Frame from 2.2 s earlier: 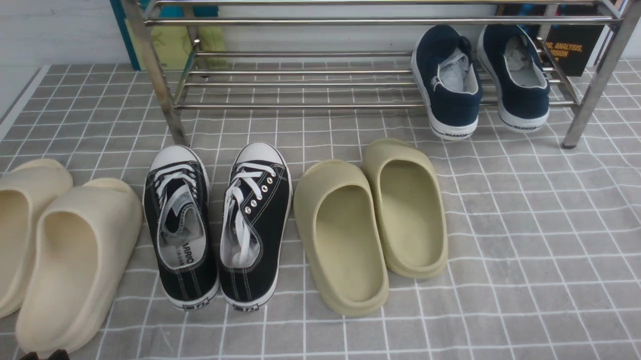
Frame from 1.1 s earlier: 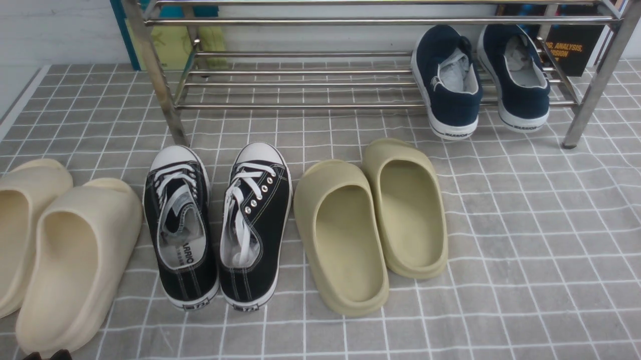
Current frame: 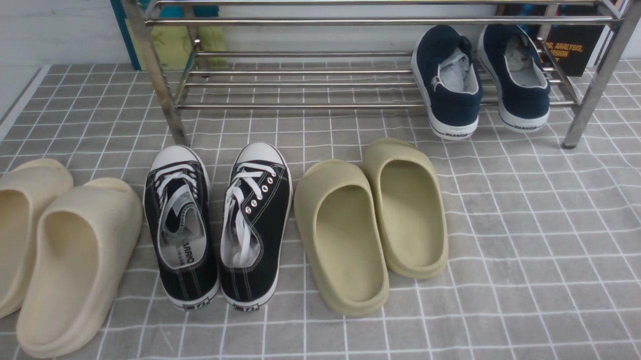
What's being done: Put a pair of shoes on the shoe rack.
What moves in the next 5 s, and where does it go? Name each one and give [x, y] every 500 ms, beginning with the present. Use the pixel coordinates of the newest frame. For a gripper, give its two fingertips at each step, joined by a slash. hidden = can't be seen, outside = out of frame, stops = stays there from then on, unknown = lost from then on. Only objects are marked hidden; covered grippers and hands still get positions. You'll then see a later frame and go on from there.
black lace-up sneaker: [180, 226] [180, 226] [182, 226] [180, 210] [215, 119] [235, 104] [237, 100] [234, 93] [236, 94] [236, 90] [236, 88]
robot's left gripper: outside [99, 207]/[101, 207] [159, 238]/[189, 224] [162, 215]/[162, 215] [200, 101]/[200, 101] [227, 97]/[227, 97] [219, 100]/[219, 100] [222, 82]/[222, 82] [221, 61]/[244, 56] [202, 47]/[217, 45] [235, 154]/[235, 154]

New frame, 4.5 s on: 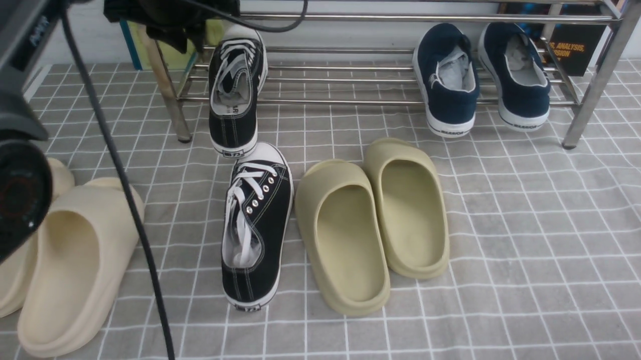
black lace-up sneaker: [236, 90] [236, 88] [239, 78] [240, 72] stops
black lace-up sneaker: [254, 226] [251, 224] [248, 226] [248, 226] [248, 226] [249, 226] [261, 173] [283, 107] [292, 78] [288, 71] [288, 74]
robot's left gripper: [202, 47]/[217, 45] [235, 154]/[235, 154] [239, 107]/[239, 107] [242, 85]/[242, 85] [211, 108]/[233, 106] [234, 232]/[264, 226] [252, 205]/[256, 204] [287, 102]/[291, 101] [298, 78]/[301, 77] [285, 59]/[310, 53] [293, 57]/[294, 57]

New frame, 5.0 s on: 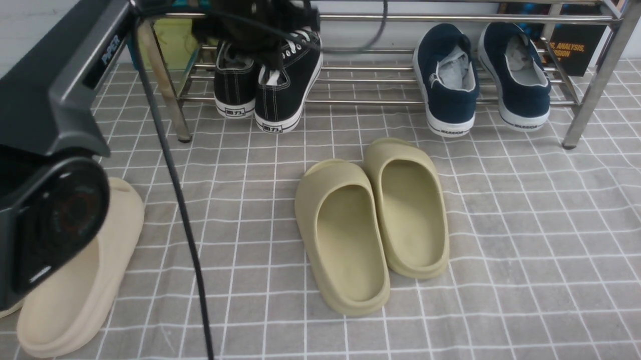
robot's left gripper: [294, 66]/[294, 66] [289, 137]/[289, 137] [300, 104]/[300, 104] [313, 96]/[313, 96] outside [131, 245]/[131, 245] outside [67, 348]/[67, 348] outside stops

